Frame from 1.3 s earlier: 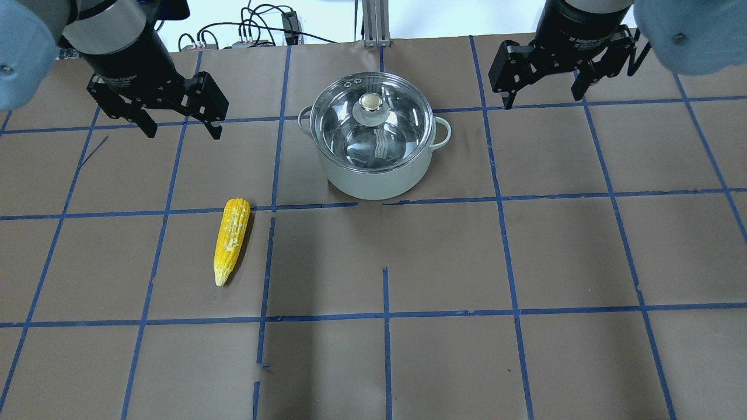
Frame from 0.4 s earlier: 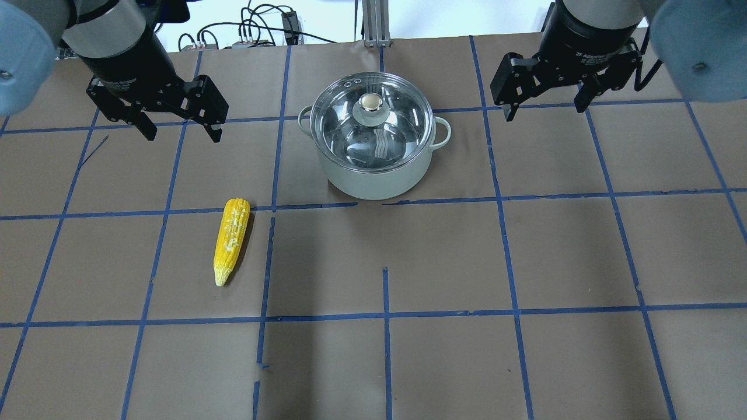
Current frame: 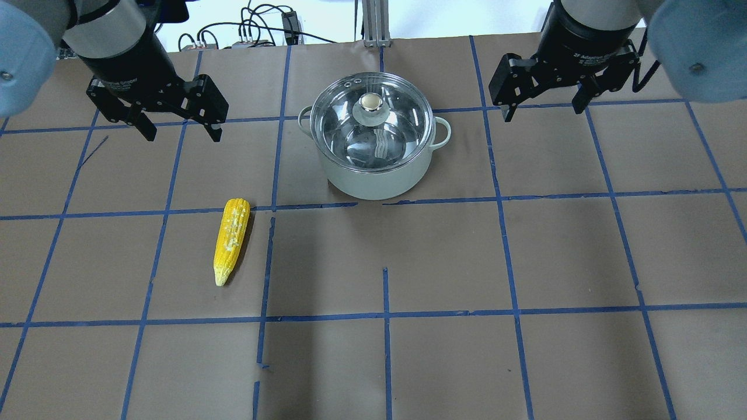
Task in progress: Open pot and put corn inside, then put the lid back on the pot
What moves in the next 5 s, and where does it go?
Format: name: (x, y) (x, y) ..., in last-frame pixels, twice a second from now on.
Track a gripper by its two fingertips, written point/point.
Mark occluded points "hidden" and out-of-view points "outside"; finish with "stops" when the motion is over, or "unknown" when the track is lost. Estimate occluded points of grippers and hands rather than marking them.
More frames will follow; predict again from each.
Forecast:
robot's right gripper: (505, 119)/(569, 113) (503, 119)/(566, 113) (458, 113)/(517, 107) (402, 101)/(455, 97) (365, 105)/(412, 102) (352, 111)/(397, 108) (352, 115)/(394, 112) (352, 113)/(392, 110) (358, 112)/(384, 109) (359, 110)/(383, 108) (359, 104)/(383, 101)

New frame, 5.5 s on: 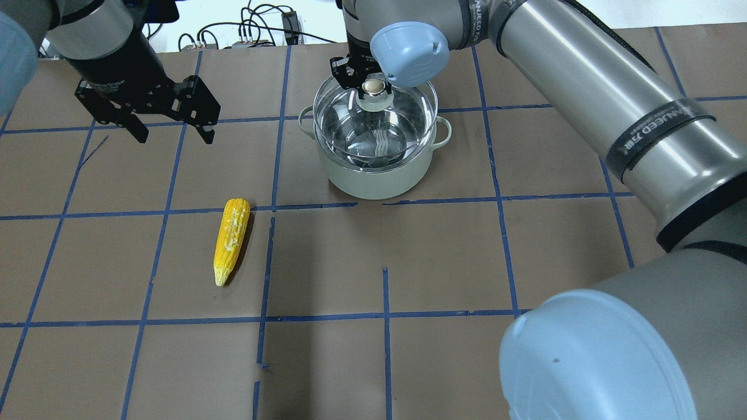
glass pot lid: (376, 108) (422, 88) (483, 69) (539, 53) (557, 46) (559, 46) (560, 48) (560, 48) (558, 48) (553, 49) (537, 51)
yellow corn cob: (231, 240) (231, 240) (231, 240) (231, 240) (228, 238) (225, 207) (273, 151) (344, 125) (367, 124) (378, 127) (386, 134)
robot's left gripper: (148, 138)/(209, 139) (170, 162)/(221, 164) (200, 196)/(241, 202) (215, 218)/(253, 223) (223, 221)/(249, 225) (224, 190)/(238, 191) (262, 123)/(275, 122) (342, 103)/(355, 102) (366, 102)/(379, 101) (360, 102)/(386, 100) (339, 95)/(382, 94)
robot's right gripper: (361, 97)/(386, 93) (400, 78)/(425, 72) (470, 57)/(496, 50) (531, 39)/(558, 34) (549, 27)/(577, 24) (548, 30)/(576, 27) (549, 32)/(577, 29) (549, 32)/(577, 29) (548, 32)/(576, 29) (541, 32)/(569, 29) (528, 33)/(556, 31)

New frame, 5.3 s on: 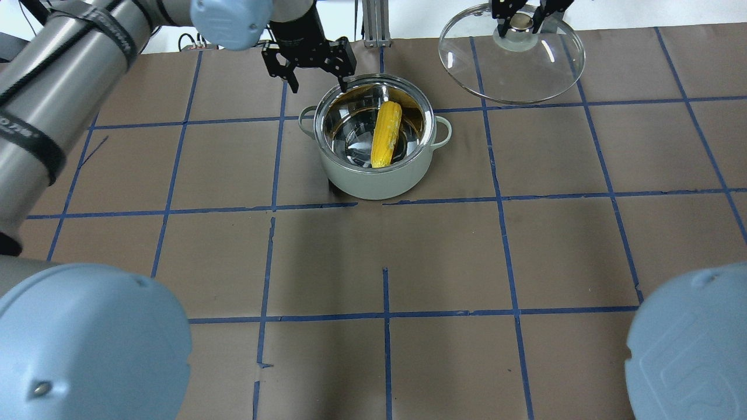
glass pot lid: (511, 54) (443, 75) (400, 94) (383, 103) (376, 110) (372, 114) (372, 118) stops
robot's left gripper: (294, 89)/(339, 88) (218, 105)/(273, 106) (157, 129)/(218, 127) (152, 130)/(213, 126) (149, 126)/(209, 128) (149, 130)/(208, 132) stops
robot's right gripper: (498, 37)/(526, 35) (431, 61)/(457, 59) (386, 79)/(411, 78) (368, 88)/(393, 88) (362, 97)/(386, 96) (357, 101)/(381, 100) (357, 106)/(381, 105) stops

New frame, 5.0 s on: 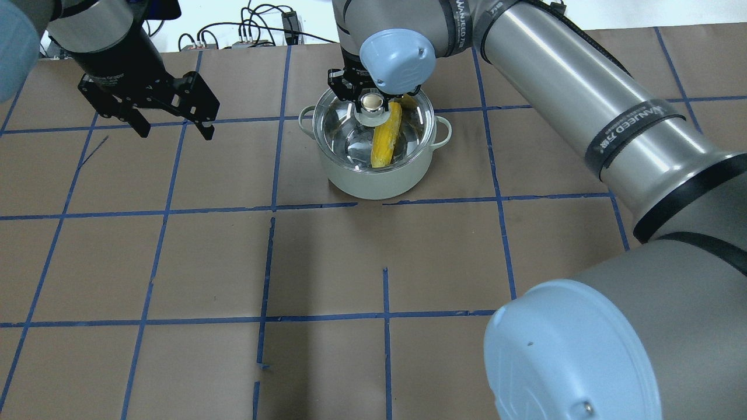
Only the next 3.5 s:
robot's right gripper: (359, 111)/(383, 110) (350, 95)/(395, 96) (399, 63)/(448, 60) (481, 57)/(536, 52) (509, 105)/(569, 99) (510, 112)/(571, 105) (519, 115)/(580, 106) (523, 121)/(585, 112)

